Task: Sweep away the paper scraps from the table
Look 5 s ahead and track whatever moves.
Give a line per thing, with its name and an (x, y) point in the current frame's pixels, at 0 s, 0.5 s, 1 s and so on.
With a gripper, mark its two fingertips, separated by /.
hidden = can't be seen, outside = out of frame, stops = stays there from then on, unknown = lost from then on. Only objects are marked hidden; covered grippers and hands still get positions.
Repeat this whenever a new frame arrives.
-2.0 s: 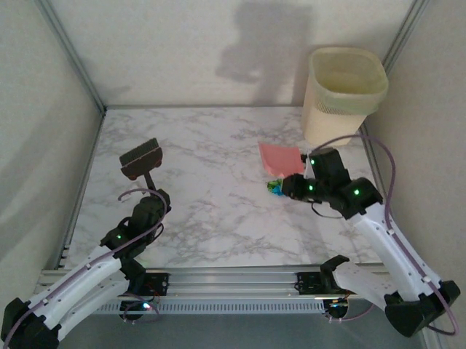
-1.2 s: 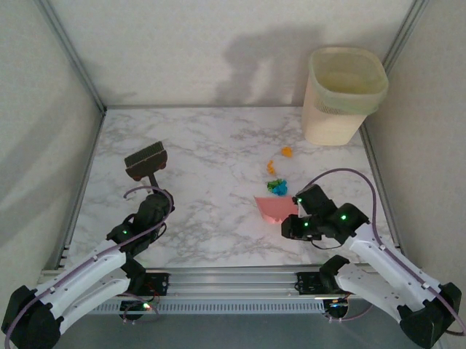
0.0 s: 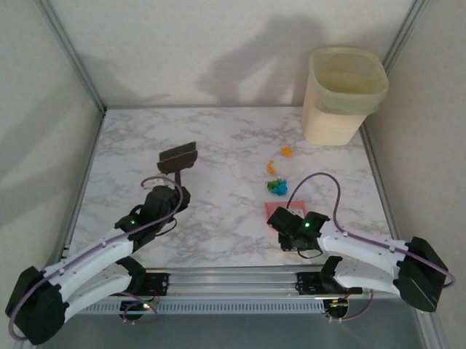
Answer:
brown hand brush: (178, 161) (237, 163) (272, 176) (278, 188) (268, 186) (257, 178) (257, 180) (265, 187) (268, 196) (268, 200) (264, 195)
green paper scrap: (274, 185) (273, 184) hidden (275, 203) (274, 201) (273, 199) (273, 199) (273, 201) (272, 205) hidden (277, 209)
blue paper scrap: (280, 188) (280, 187) (281, 189) (281, 198) (281, 200) (282, 198) (282, 198) (282, 198) hidden hidden (288, 201)
thin orange paper scrap: (271, 167) (271, 167) (276, 171) (278, 179) (274, 185) (270, 189) (270, 188) hidden hidden hidden (277, 203)
robot's left gripper: (179, 193)/(185, 190) (227, 189)/(233, 186) (258, 197)/(265, 196) (259, 207)/(266, 206) (247, 216)/(253, 216) (233, 197)/(239, 196) (238, 203)/(244, 201) (245, 208)/(251, 207) (242, 218)/(248, 217) (246, 225)/(251, 225) (241, 219)/(247, 218)

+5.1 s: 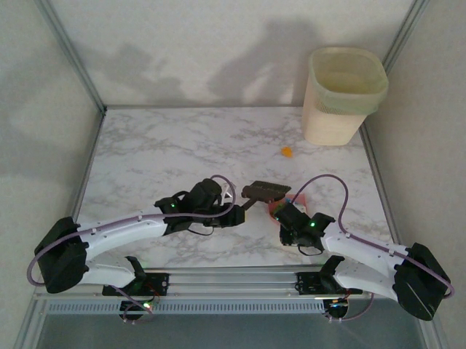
brown hand brush: (263, 193) (228, 182) (193, 170) (186, 165) (181, 162) (180, 162) stops
pink dustpan: (287, 210) (290, 207) (293, 204) (291, 193) (285, 177) (287, 129) (288, 82) (315, 64) (325, 57) (331, 54) (338, 47)
green paper scrap: (277, 209) (280, 209) (283, 208) (282, 197) (277, 182) hidden hidden hidden hidden hidden hidden
blue paper scrap: (288, 201) (293, 200) (299, 198) (299, 190) (295, 177) hidden hidden hidden hidden hidden hidden
thin orange paper scrap: (277, 203) (280, 199) (283, 195) (282, 187) (277, 174) hidden hidden hidden hidden hidden hidden
robot's left gripper: (239, 217)/(245, 216) (209, 199)/(215, 197) (188, 204)/(195, 202) (183, 199)/(189, 197) stops
robot's right gripper: (286, 235)/(292, 236) (286, 235)/(293, 236) (290, 233)/(296, 234) (292, 229)/(298, 229) (283, 209)/(290, 209) (255, 164)/(263, 165) (273, 114)/(280, 117) (298, 93)/(303, 97) (306, 82)/(309, 88) (306, 66)/(307, 73) (312, 66)/(312, 73)

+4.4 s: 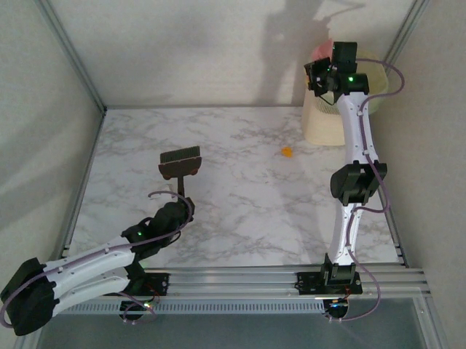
brown hand brush: (180, 165) (179, 165) (179, 166) (178, 165) (172, 163) (153, 161) (140, 163) (142, 164) (194, 147) (266, 127) (285, 143)
pink dustpan: (330, 55) (336, 48) (343, 41) (338, 28) (274, 16) (237, 76) (269, 158) (299, 185) stops
robot's left gripper: (181, 201)/(187, 198) (180, 200)/(186, 198) (180, 202)/(187, 199) (180, 201)/(187, 199) (176, 199)/(183, 196) (161, 198)/(167, 194) (153, 199)/(159, 195) (156, 200)/(162, 196) (199, 179)/(205, 175) (260, 151)/(267, 149) (273, 160)/(280, 159)
robot's right gripper: (306, 71)/(307, 77) (310, 65)/(310, 72) (319, 61)/(318, 68) (321, 46)/(321, 53) (262, 28)/(266, 31) (221, 128)/(228, 127) (287, 193)/(294, 192) (296, 210)/(303, 211) (292, 209)/(298, 210) stops

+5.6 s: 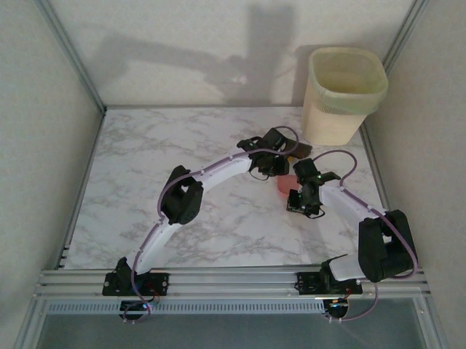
brown hand brush: (293, 151) (287, 165) (285, 173) (284, 172) (285, 169) (283, 170) (281, 171) (278, 171) (273, 171) (265, 169) (261, 169)
pink dustpan: (296, 187) (297, 187) (297, 187) (297, 187) (296, 189) (297, 191) (298, 193) (294, 192) (291, 191) (288, 192) (287, 193)
robot's left gripper: (279, 171)/(286, 171) (275, 189)/(282, 189) (275, 197)/(281, 197) (272, 191)/(279, 190) (272, 189)/(279, 189) (269, 193)/(276, 192) (267, 191)/(274, 190) (265, 193)/(272, 193) (262, 193)/(269, 193) (250, 190)/(257, 189) (247, 191)/(254, 190)
robot's right gripper: (292, 209)/(298, 211) (292, 210)/(298, 211) (292, 209)/(298, 210) (292, 208)/(298, 210) (293, 212)/(299, 213) (295, 215)/(301, 216) (297, 216)/(303, 217) (295, 221)/(301, 222) (291, 215)/(297, 215) (292, 216)/(298, 216) (290, 220)/(297, 220)

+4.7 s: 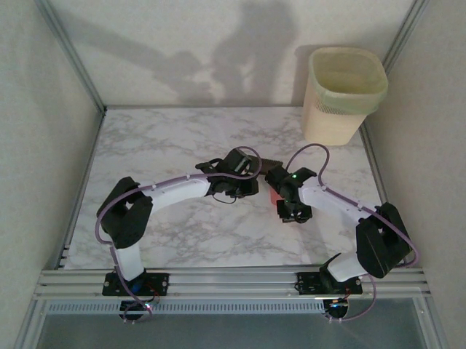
brown hand brush: (261, 169) (261, 169) (265, 174) (266, 179) (254, 171) (241, 163) (222, 161) (198, 162) (183, 164) (177, 163) (176, 165)
pink dustpan: (287, 192) (287, 193) (286, 190) (285, 189) (287, 188) (288, 188) (289, 179) (289, 165) (285, 141) (280, 96) (291, 65)
round orange paper scrap: hidden hidden hidden hidden hidden hidden hidden (275, 166) (271, 148) (264, 103) hidden
robot's left gripper: (248, 190)/(255, 189) (248, 192)/(255, 190) (252, 196)/(259, 195) (253, 201)/(259, 201) (250, 200)/(257, 200) (238, 186)/(245, 185) (216, 188)/(223, 187) (194, 198)/(201, 197) (180, 203)/(187, 201) stops
robot's right gripper: (290, 220)/(297, 219) (290, 222)/(296, 221) (288, 219)/(294, 219) (287, 217)/(293, 217) (288, 215)/(294, 215) (288, 214)/(294, 214) (288, 212)/(294, 212) (288, 203)/(294, 203) (282, 177)/(289, 178) (267, 130)/(275, 131) (279, 101)/(285, 104)

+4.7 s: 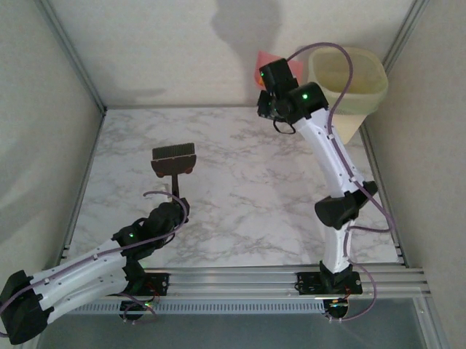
brown hand brush: (174, 162) (178, 167) (182, 172) (180, 167) (178, 167) (179, 168) (179, 168) (167, 161) (148, 163) (142, 164) (143, 167)
pink dustpan: (278, 73) (300, 60) (323, 46) (332, 52) (351, 57) (345, 41) (339, 31) (284, 4) (221, 91) (250, 134) (248, 157)
robot's left gripper: (176, 201)/(182, 198) (180, 206)/(187, 204) (182, 206)/(189, 205) (181, 202)/(188, 200) (180, 203)/(187, 201) (180, 204)/(187, 202) (180, 204)/(187, 202) (173, 199)/(180, 196) (160, 199)/(166, 195) (157, 201)/(163, 197) (157, 202)/(163, 198)
robot's right gripper: (267, 108)/(274, 110) (286, 93)/(292, 97) (302, 71)/(305, 77) (307, 67)/(308, 73) (330, 66)/(328, 73) (327, 51)/(324, 57) (319, 46)/(316, 52) (267, 32)/(271, 35) (219, 109)/(225, 108) (254, 168)/(261, 167) (248, 183)/(254, 182)

